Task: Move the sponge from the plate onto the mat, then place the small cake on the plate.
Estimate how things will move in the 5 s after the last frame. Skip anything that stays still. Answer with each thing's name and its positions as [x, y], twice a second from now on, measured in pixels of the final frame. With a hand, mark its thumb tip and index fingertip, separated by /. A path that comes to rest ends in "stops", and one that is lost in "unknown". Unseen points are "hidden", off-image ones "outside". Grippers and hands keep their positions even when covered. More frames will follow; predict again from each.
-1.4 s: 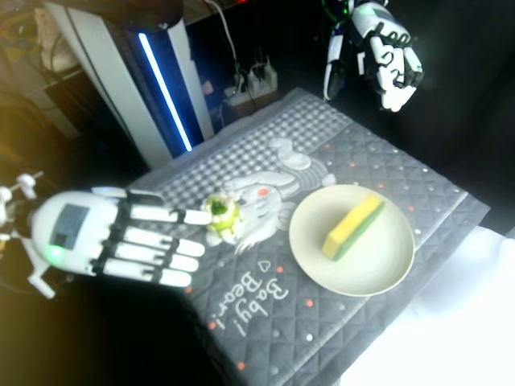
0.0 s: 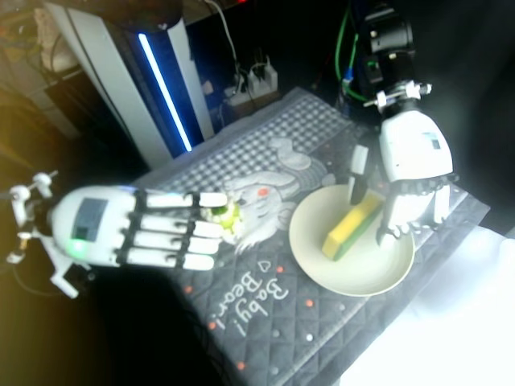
yellow and green sponge: [353, 228] [341, 226] [329, 143] [301, 131] [309, 156] [312, 166] stops
small green and white cake: [221, 216] [221, 216] [221, 216] [221, 216] [221, 216] [221, 216] hidden hidden hidden hidden [360, 224]
left robot hand: [179, 204]/[227, 199] [182, 203]/[230, 199] [180, 193]/[233, 200] [185, 183]/[234, 202] [199, 180]/[254, 197] [206, 193]/[260, 196] [209, 207]/[245, 206] [265, 197]/[292, 194] [287, 193]/[320, 190] [264, 199]/[305, 203] [240, 205]/[291, 216]
right robot hand: [354, 203]/[381, 244] [357, 204]/[373, 239] [348, 122]/[356, 156] [321, 113]/[324, 142] [306, 122]/[329, 154] [299, 115]/[338, 141] [298, 110]/[342, 131] [296, 111]/[340, 133] [297, 106]/[344, 125] [300, 98]/[353, 110] [303, 89]/[361, 95]

